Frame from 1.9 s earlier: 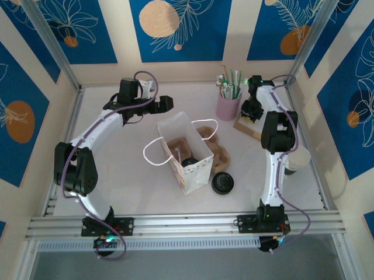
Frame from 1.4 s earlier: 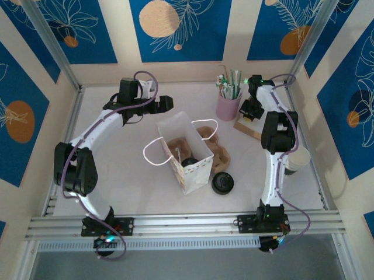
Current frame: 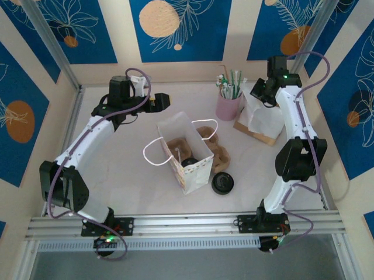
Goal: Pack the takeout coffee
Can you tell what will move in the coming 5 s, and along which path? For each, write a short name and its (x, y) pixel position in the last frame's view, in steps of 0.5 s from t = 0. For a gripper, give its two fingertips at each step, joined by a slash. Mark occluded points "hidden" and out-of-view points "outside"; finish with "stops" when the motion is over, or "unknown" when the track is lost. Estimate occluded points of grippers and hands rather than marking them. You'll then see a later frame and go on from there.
white paper napkin: (262, 113) (260, 114) (260, 114) (260, 115) (261, 116) (248, 107) (228, 104) (201, 115) (174, 125) (183, 126) (186, 132)
robot's left gripper: (156, 101)/(170, 100) (155, 102)/(170, 101) (155, 103)/(170, 101) (155, 103)/(170, 102) (154, 103)/(169, 102) (148, 100)/(163, 100) (136, 103)/(152, 105) (128, 110)/(144, 112) (124, 112)/(142, 114) stops
robot's right gripper: (258, 96)/(259, 96) (246, 111)/(251, 113) (239, 105)/(248, 109) (236, 110)/(247, 114) (243, 117)/(245, 117) (257, 96)/(257, 96) (231, 92)/(231, 92) (195, 108)/(196, 107) (179, 113)/(179, 113) (191, 113)/(192, 113) (200, 119)/(200, 119)

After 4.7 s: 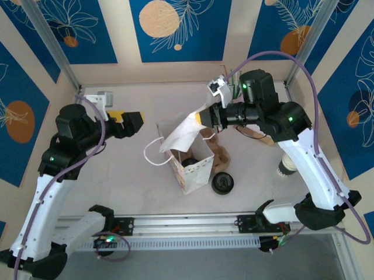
white paper napkin: (186, 129) (186, 134) (186, 137) (182, 134) (183, 137) (181, 136) (181, 140) (184, 145) (186, 146) stops
robot's right gripper: (196, 117)/(196, 116) (196, 123)/(197, 123) (186, 127)/(186, 127) (168, 142)/(169, 141) (174, 141)/(174, 140) (170, 136)/(170, 136) (169, 140)/(169, 140) (170, 147)/(180, 141) (176, 131)/(182, 129) (176, 136)/(182, 134) (182, 137)/(193, 132)

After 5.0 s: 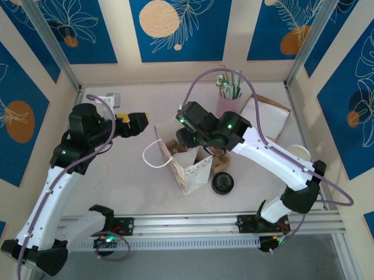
robot's left gripper: (130, 115)/(147, 115) (130, 116)/(147, 116) (130, 117)/(147, 116) (113, 117)/(132, 117) (103, 127)/(125, 124) (105, 137)/(127, 130) (101, 145)/(121, 140) (105, 143)/(125, 141) (107, 136)/(128, 136) (108, 136)/(129, 136) (109, 132)/(129, 132)
robot's right gripper: (182, 137)/(193, 132) (180, 140)/(189, 136) (172, 139)/(182, 134) (187, 126)/(210, 117) (227, 121)/(250, 121) (240, 127)/(260, 133) (238, 134)/(257, 136) (240, 134)/(259, 135) (235, 133)/(254, 132) (232, 135)/(251, 132) (234, 128)/(253, 126)

